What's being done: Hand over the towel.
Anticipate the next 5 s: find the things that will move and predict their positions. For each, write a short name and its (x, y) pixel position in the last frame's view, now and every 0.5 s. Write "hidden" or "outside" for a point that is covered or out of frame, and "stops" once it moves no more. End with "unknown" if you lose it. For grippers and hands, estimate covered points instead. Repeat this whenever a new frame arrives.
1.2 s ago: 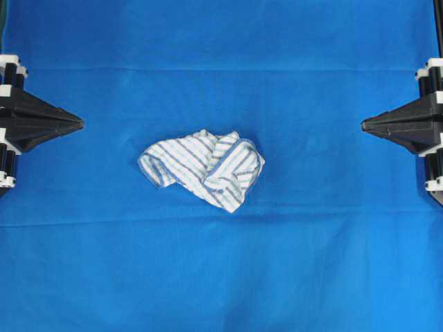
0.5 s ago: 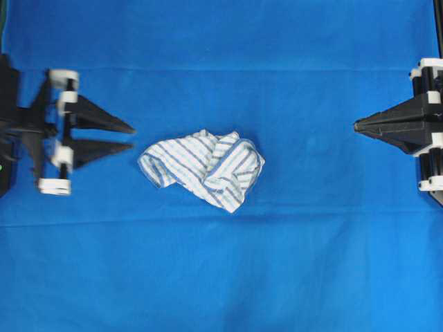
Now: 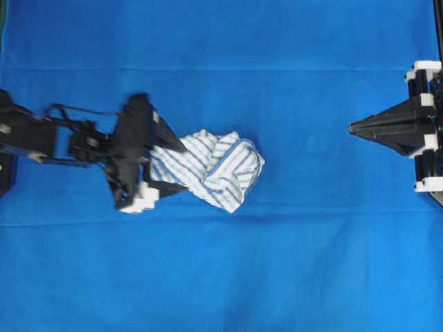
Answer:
white towel with blue stripes: (206, 168) (206, 168) (209, 166) (204, 155) (193, 140) (192, 140) (192, 140) (179, 139) (164, 136) (166, 137) (195, 140)
robot's left gripper: (182, 165) (199, 177) (198, 172) (204, 153) (170, 117) (169, 116) (169, 116) (169, 116) (169, 119) (172, 120) (160, 114)
robot's right gripper: (367, 130) (359, 132) (359, 132) (359, 131) (361, 129) (349, 128) (273, 124) (195, 123) (174, 120) (177, 126) (202, 125)

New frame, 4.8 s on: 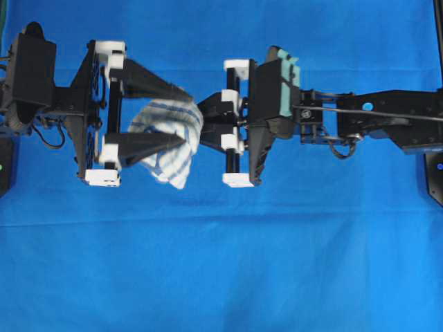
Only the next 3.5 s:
white towel with blue stripes: (168, 139) (231, 142) (235, 138) (218, 147) (212, 151) stops
robot's left gripper: (174, 116) (115, 110) (113, 114) (114, 114) (114, 114) (114, 114) (115, 116) (117, 119)
robot's right gripper: (183, 125) (244, 124) (245, 119) (228, 129) (231, 137) (236, 134) (257, 103) (292, 94)

